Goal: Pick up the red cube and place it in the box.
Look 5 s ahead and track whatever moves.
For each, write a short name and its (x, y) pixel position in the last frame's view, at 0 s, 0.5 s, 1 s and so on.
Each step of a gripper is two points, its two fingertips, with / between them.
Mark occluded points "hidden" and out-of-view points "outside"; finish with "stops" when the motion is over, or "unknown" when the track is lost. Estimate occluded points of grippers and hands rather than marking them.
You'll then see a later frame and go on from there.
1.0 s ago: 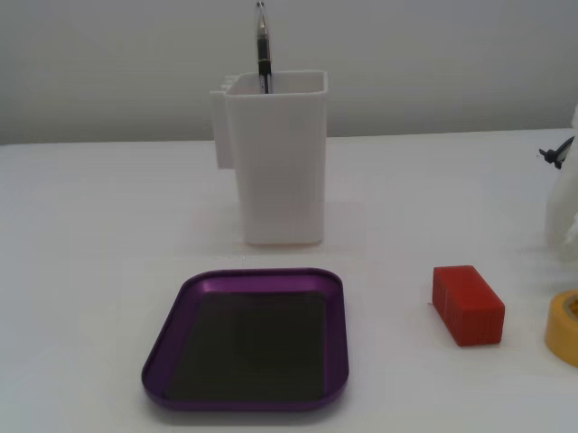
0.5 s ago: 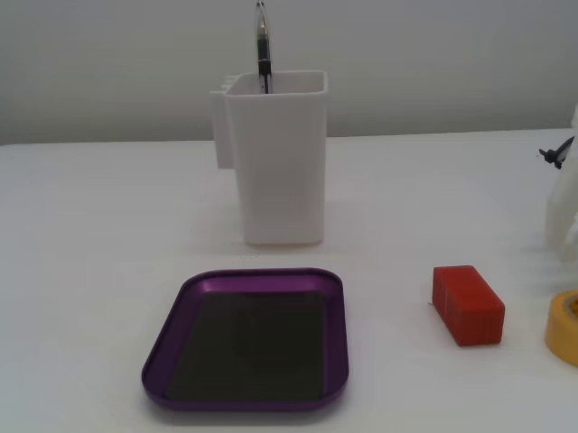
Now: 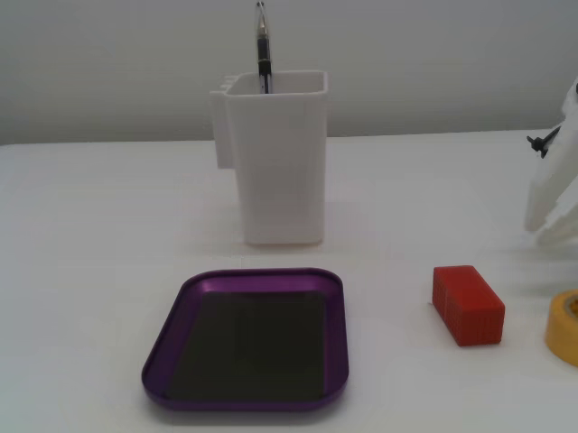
red block: (468, 305) (468, 305) (468, 305) (468, 305) (468, 305) (443, 265) (412, 215) (343, 225) (272, 297) (284, 323) (289, 332)
white robot gripper: (531, 229)/(539, 243) (466, 136)/(520, 174) (429, 231)/(509, 247) (410, 298)/(506, 301) (418, 323)/(516, 328) (396, 286)/(489, 297) (368, 234)/(451, 251) (303, 244)/(374, 261) (238, 320)/(299, 331) (247, 340)/(313, 347) (241, 298)/(322, 306)

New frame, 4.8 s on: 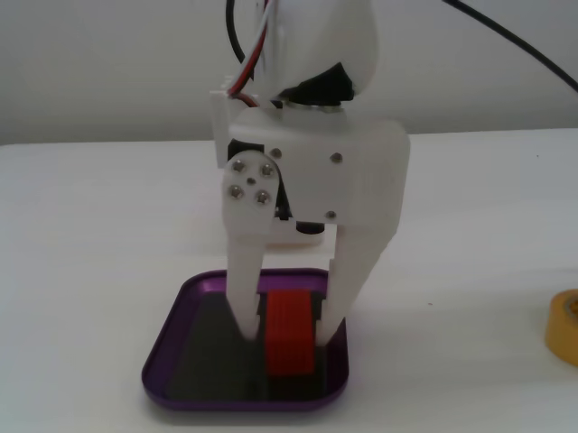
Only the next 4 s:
white robot gripper: (250, 338)/(321, 344) (227, 237)/(325, 250) (339, 180)/(435, 199) (484, 133)/(572, 157) (512, 214)/(576, 244) (534, 235)/(576, 256) (552, 252)/(576, 266) stops

